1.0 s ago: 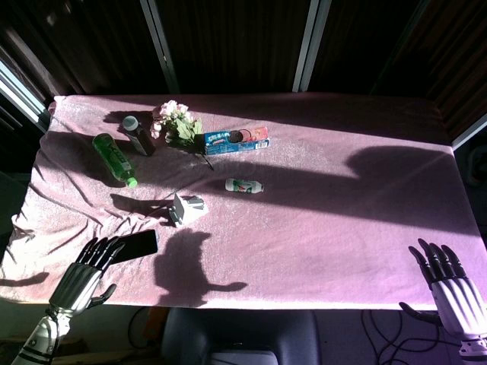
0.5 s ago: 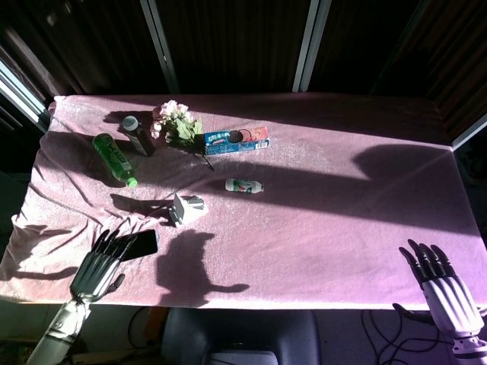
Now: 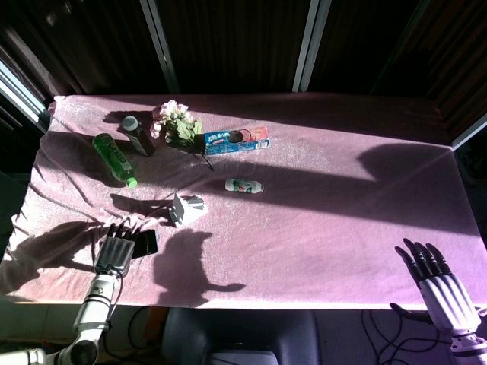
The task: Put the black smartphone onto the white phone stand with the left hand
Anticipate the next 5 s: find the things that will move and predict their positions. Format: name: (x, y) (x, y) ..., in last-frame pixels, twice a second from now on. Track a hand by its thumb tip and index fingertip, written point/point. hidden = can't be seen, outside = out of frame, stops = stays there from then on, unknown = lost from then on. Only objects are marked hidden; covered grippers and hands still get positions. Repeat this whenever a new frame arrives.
black smartphone: (130, 247) (129, 247) (129, 245) (127, 231) (144, 208) (161, 199) (169, 197) (175, 201) (177, 202) stops
left robot hand: (128, 264)/(139, 229) (129, 258)/(140, 228) (130, 256)/(141, 228) (128, 247)/(134, 216) (149, 226)/(143, 192) (167, 215)/(157, 184) (175, 211)/(164, 181) (181, 216)/(172, 186) (183, 216)/(175, 186) (184, 218)/(177, 188) (185, 218)/(179, 187)

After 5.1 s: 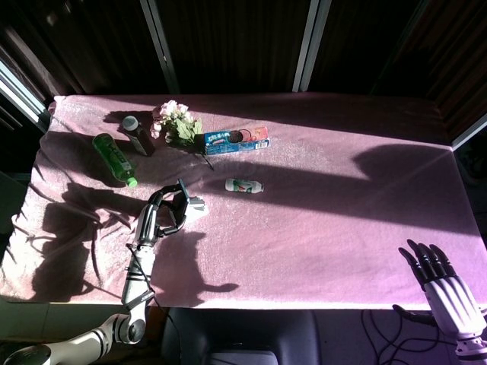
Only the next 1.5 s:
left robot hand: (185, 217)/(180, 187) (185, 217)/(180, 186) (186, 219)/(175, 184) (156, 234)/(149, 194)

